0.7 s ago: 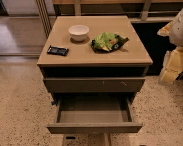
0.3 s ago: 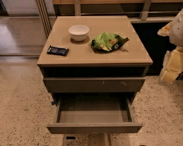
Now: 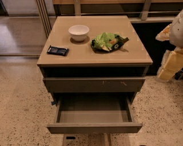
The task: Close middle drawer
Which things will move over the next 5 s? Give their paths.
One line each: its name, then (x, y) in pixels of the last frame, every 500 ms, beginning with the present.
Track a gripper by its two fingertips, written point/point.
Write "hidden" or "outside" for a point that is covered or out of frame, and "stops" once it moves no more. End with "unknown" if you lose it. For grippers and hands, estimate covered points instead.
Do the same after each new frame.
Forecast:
robot gripper: (156, 38)/(158, 80) (143, 72)/(143, 87) (132, 94)/(132, 98) (126, 105)/(126, 107) (123, 114)/(123, 117) (117, 127)/(118, 130) (115, 133)/(116, 135) (115, 134)/(115, 136) (114, 133)/(115, 135) (114, 132)/(115, 134) (114, 129)/(114, 132)

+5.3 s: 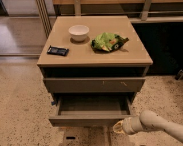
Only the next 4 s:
grey drawer: (94, 111) (94, 111) (94, 110) (94, 109) (94, 108) (94, 105) (94, 103) stops
robot gripper: (113, 128)/(114, 131) (113, 128)/(113, 130) (111, 125)/(112, 127) (109, 121)/(109, 124) (107, 117)/(107, 120) (107, 114)/(107, 116) (107, 110)/(107, 112) (107, 109)/(107, 111) (106, 110)/(107, 112)

